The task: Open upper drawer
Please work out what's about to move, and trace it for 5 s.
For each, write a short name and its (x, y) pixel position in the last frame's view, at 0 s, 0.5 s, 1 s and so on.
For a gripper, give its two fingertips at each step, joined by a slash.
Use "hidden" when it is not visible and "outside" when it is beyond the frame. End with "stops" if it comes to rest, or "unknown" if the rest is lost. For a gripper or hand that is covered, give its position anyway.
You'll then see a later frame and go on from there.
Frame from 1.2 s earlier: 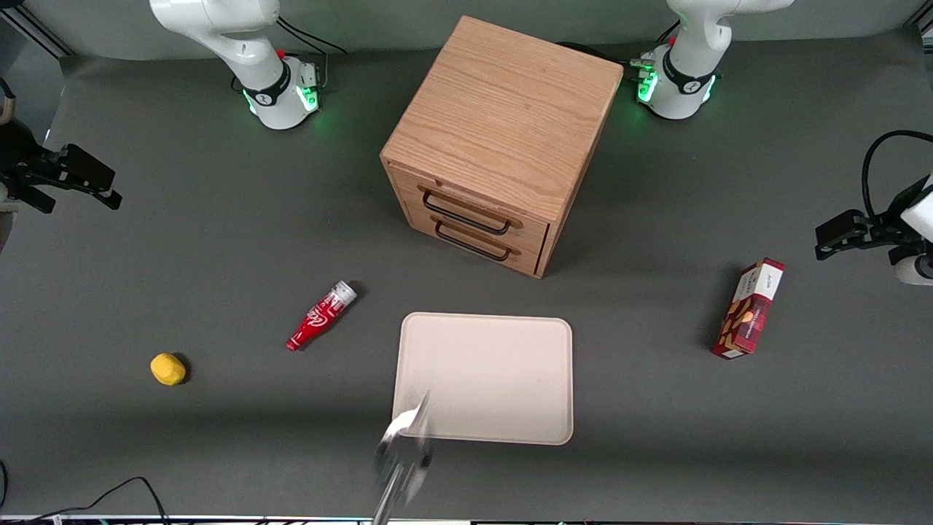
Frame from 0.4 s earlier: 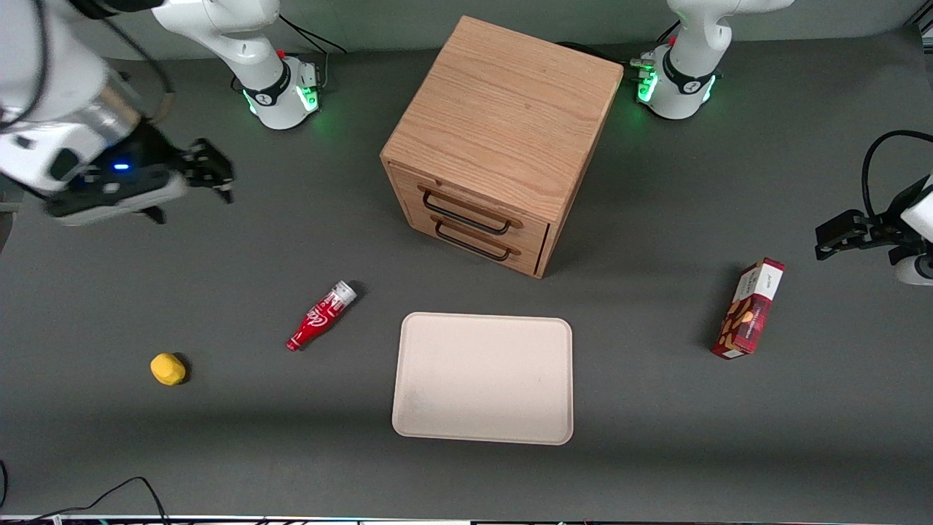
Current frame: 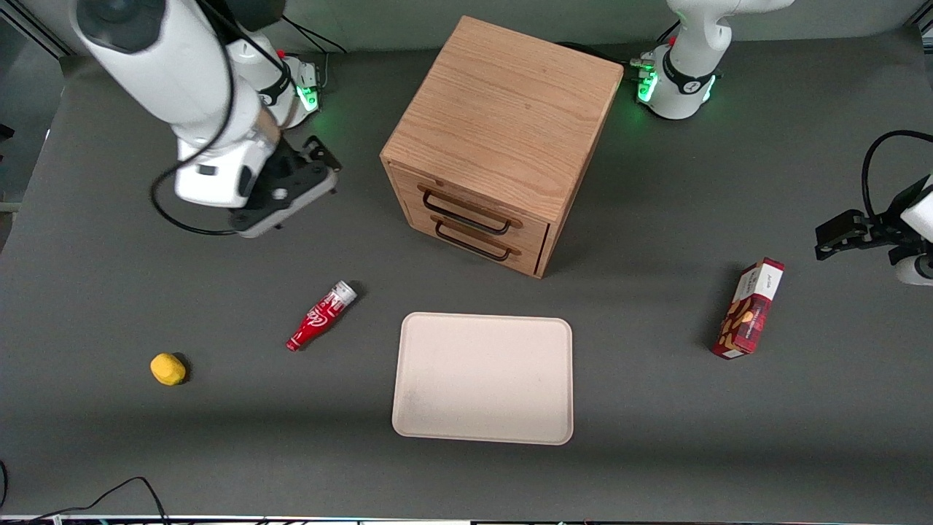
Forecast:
wooden upper drawer with black handle: (493, 157) (493, 157) (493, 157) (493, 157) (488, 167) (479, 186) (470, 206) (456, 232) (441, 259) stops
left gripper: (335, 166)/(316, 146) (422, 159)/(398, 146) (458, 187)/(433, 174) (472, 197)/(450, 186) (473, 215)/(454, 206) (459, 240)/(444, 234) (444, 266)/(434, 262) (412, 289)/(396, 282) (378, 312)/(357, 301) (287, 284)/(272, 268) (192, 254)/(184, 233)

